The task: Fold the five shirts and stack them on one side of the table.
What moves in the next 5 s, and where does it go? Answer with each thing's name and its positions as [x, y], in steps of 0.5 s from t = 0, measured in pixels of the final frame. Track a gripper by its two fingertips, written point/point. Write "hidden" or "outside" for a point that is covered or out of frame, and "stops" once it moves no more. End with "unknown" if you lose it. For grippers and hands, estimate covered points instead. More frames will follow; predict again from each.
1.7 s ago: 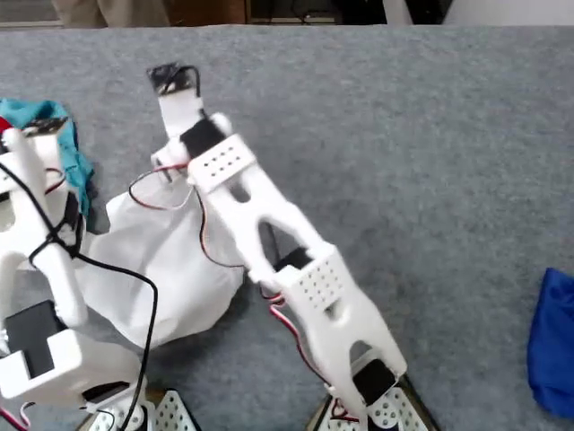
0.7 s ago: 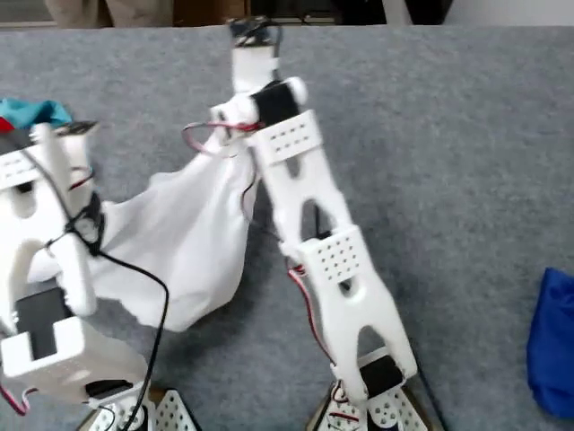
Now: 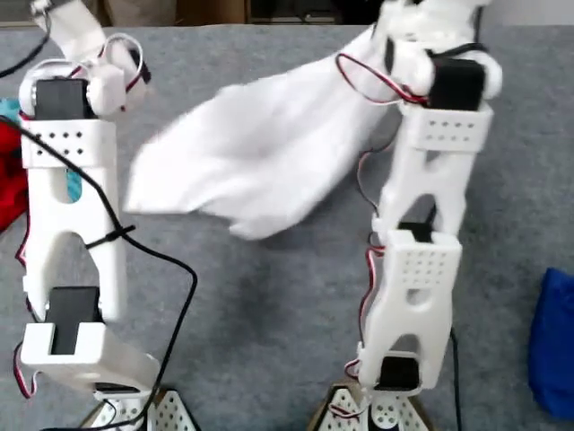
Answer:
white printed T-shirt: [266, 141] [290, 146] [314, 151] [321, 166] [334, 180] [341, 187] stops
left gripper: [149, 112]/[122, 124] [173, 128]/[148, 136] [197, 144]/[174, 149] [198, 154]/[174, 157] [177, 174]/[154, 175] [174, 180]/[151, 179] [191, 174]/[167, 173] [187, 176]/[163, 176] [194, 188]/[170, 187] [199, 196]/[176, 195] [200, 196]/[176, 195]
right gripper: [380, 45]/[393, 47] [377, 88]/[388, 89] [373, 131]/[384, 131] [363, 219]/[374, 220] [395, 261]/[408, 264] [398, 254]/[418, 256] [371, 222]/[401, 220] [358, 181]/[390, 180] [357, 196]/[387, 195] [359, 215]/[387, 213] [362, 217]/[388, 215]

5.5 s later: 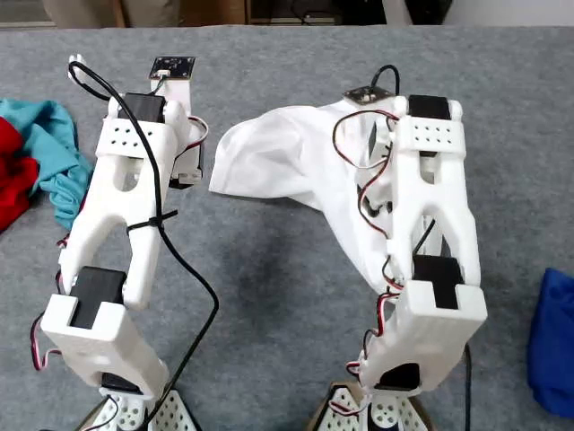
white printed T-shirt: [341, 189] [341, 189] [341, 189] [342, 189] [343, 189] [342, 192] [341, 195] [337, 200] [331, 211] [323, 220] [319, 216]
left gripper: [200, 197]/[177, 196] [200, 197]/[177, 196] [200, 197]/[177, 196] [249, 173]/[225, 175] [297, 148]/[274, 153] [292, 153]/[274, 157] [274, 166]/[261, 167] [266, 168]/[257, 168] [258, 203]/[247, 202] [250, 225]/[234, 225] [246, 127]/[213, 142]
right gripper: [364, 219]/[388, 216] [365, 221]/[387, 218] [378, 220]/[387, 218] [402, 213]/[412, 213] [427, 205]/[436, 208] [432, 203]/[441, 206] [431, 203]/[440, 206] [422, 209]/[431, 211] [418, 216]/[427, 218] [415, 216]/[424, 218] [409, 215]/[418, 216]

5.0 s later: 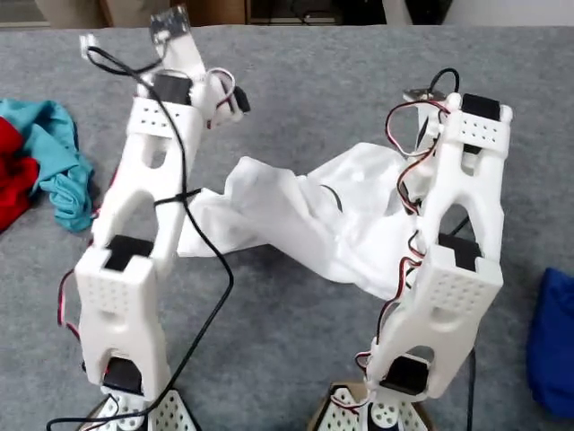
white printed T-shirt: [319, 216] [319, 216] [319, 216] [319, 216] [319, 216] [318, 215] [313, 194] [306, 126] [292, 99] [283, 137] [273, 176]
left gripper: [246, 127]/[213, 142] [261, 159]/[230, 171] [267, 173]/[238, 182] [265, 177]/[239, 183] [260, 180]/[239, 183] [249, 173]/[241, 174] [246, 124]/[236, 128] [193, 75]/[183, 83] [86, 63]/[75, 71] [75, 92]/[63, 100] [65, 122]/[52, 129]
right gripper: [409, 215]/[418, 216] [409, 215]/[418, 216] [409, 215]/[418, 216] [409, 215]/[418, 216] [409, 215]/[418, 216] [410, 210]/[418, 212] [423, 172]/[432, 174] [480, 83]/[491, 88] [533, 39]/[544, 44] [518, 44]/[530, 48] [503, 48]/[517, 51]

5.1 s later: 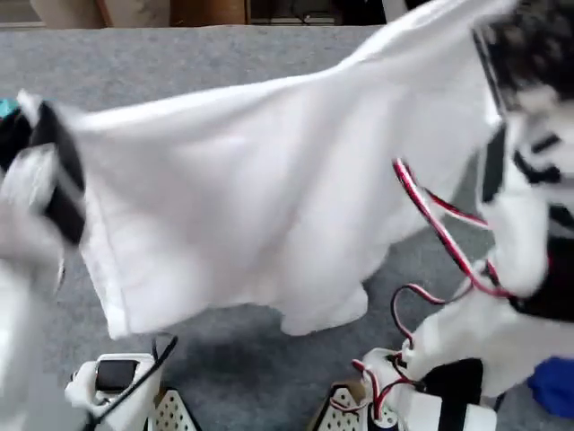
white printed T-shirt: [271, 183] [257, 174] [265, 163] [254, 171] [251, 182] [257, 202] [257, 217] stops
left gripper: [63, 127]/[49, 135] [113, 99]/[102, 108] [133, 106]/[124, 113] [125, 91]/[116, 99] [124, 102]/[114, 109] [130, 149]/[120, 154] [134, 187]/[124, 190] [137, 209]/[127, 211] [141, 224]/[131, 226] [143, 214]/[133, 215] [140, 182]/[130, 184]
right gripper: [500, 49]/[514, 52] [385, 58]/[396, 57] [377, 31]/[387, 30] [359, 50]/[370, 47] [352, 74]/[363, 71] [358, 117]/[368, 113] [357, 180]/[366, 175] [355, 239]/[364, 233] [352, 270]/[361, 265] [349, 277]/[358, 272] [340, 247]/[349, 242]

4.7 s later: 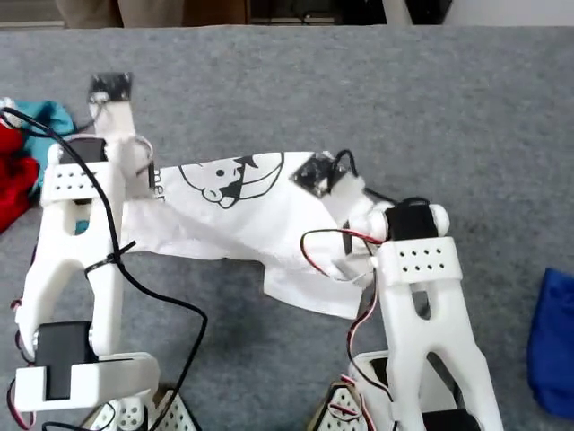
left gripper: [143, 203]/[134, 205] [138, 169]/[128, 171] [143, 224]/[134, 225] [144, 233]/[135, 234] [145, 233]/[134, 233] [152, 211]/[134, 215] [158, 190]/[134, 197] [169, 189]/[144, 196] [181, 192]/[156, 200] [180, 190]/[156, 198] [171, 175]/[148, 184]
right gripper: [348, 274]/[357, 268] [335, 230]/[344, 224] [346, 284]/[355, 278] [350, 295]/[359, 289] [348, 299]/[362, 289] [340, 265]/[360, 253] [332, 231]/[358, 216] [321, 201]/[349, 189] [311, 173]/[337, 164] [295, 174]/[318, 165] [309, 162]/[333, 154]

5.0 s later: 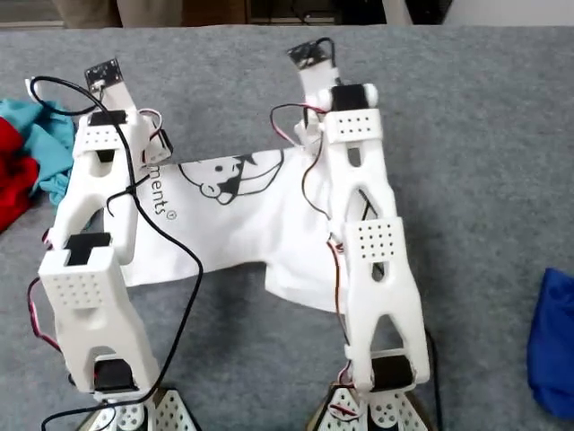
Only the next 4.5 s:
white printed T-shirt: [256, 224] [272, 202] [272, 203] [273, 203] [271, 197] [269, 194] stops
left gripper: [171, 175]/[148, 184] [161, 163]/[138, 171] [174, 177]/[152, 183] [183, 189]/[162, 191] [173, 173]/[153, 174] [173, 161]/[153, 161] [169, 152]/[148, 153] [178, 169]/[158, 169] [175, 182]/[155, 182] [181, 161]/[161, 161]
right gripper: [309, 162]/[333, 154] [333, 140]/[357, 135] [336, 141]/[360, 135] [342, 131]/[368, 126] [327, 139]/[351, 132] [326, 140]/[349, 132] [335, 138]/[360, 128] [332, 163]/[356, 154] [332, 183]/[354, 174] [331, 161]/[354, 151]

